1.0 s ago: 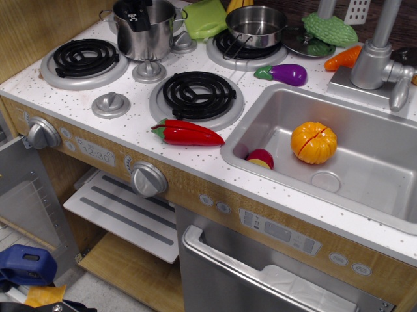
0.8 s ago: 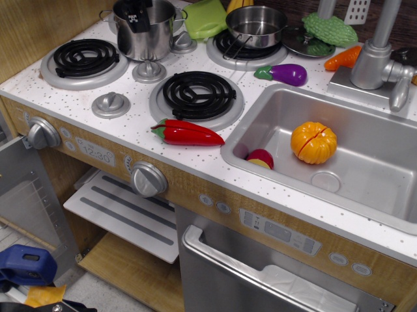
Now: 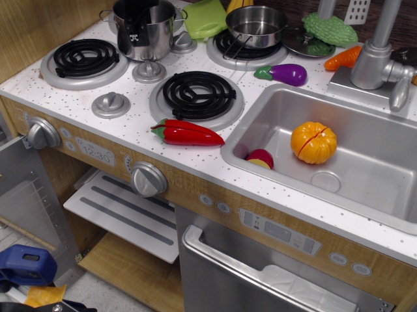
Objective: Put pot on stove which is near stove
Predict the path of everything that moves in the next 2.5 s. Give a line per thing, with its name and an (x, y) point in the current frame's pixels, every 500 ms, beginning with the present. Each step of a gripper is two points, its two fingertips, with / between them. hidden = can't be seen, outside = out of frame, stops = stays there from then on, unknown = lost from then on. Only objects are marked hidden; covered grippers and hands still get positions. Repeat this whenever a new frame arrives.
steel pot with two handles: (145, 29) (142, 28) (126, 25) (106, 24) (86, 32) (85, 36)
black robot gripper: (140, 45)/(149, 19) (139, 43)/(142, 30) (124, 37)/(126, 28) (105, 34)/(108, 25) (85, 43)/(88, 33) (80, 41)/(85, 29)

